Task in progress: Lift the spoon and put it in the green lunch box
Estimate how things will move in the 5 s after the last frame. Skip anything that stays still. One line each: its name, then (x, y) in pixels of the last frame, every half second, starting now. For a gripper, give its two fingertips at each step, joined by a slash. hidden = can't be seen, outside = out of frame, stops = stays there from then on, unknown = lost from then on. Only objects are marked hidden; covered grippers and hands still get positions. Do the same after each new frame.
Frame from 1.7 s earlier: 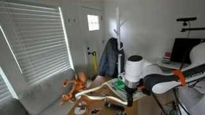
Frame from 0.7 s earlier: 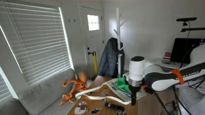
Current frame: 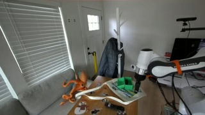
gripper: (137, 86)/(136, 93) (137, 86)/(136, 93) (133, 81)/(135, 87) (130, 80)/(131, 85) (127, 82)/(127, 87) (124, 83)/(123, 88) (122, 84)/(121, 88) (119, 86)/(119, 89) (119, 88)/(119, 89) (120, 84)/(119, 87) (120, 84)/(120, 86)

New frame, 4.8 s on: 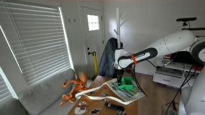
metal spoon: (120, 90) (120, 90) (120, 90) (120, 90) (120, 90) (120, 90) (120, 90) (120, 84) (123, 81) (128, 79) (131, 78)
gripper: (120, 83)/(120, 85) (120, 86)/(119, 88) (121, 89)/(120, 92) (121, 89)/(121, 92) (121, 89)/(120, 91) (120, 90)/(120, 91) (120, 90)/(119, 91) (117, 84)/(117, 85) (126, 77)/(126, 77) (129, 78)/(129, 78) (129, 77)/(129, 78)

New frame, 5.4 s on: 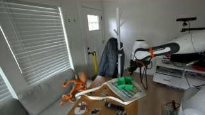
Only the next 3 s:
metal spoon: (131, 76) (134, 79) (135, 80) (133, 81) (132, 81) (131, 82) (130, 83)
gripper: (131, 75)/(131, 75) (134, 79)/(133, 79) (134, 80)/(133, 80) (133, 82)/(132, 81) (133, 82)/(132, 82) (132, 82)/(131, 82) (130, 83)/(129, 82)

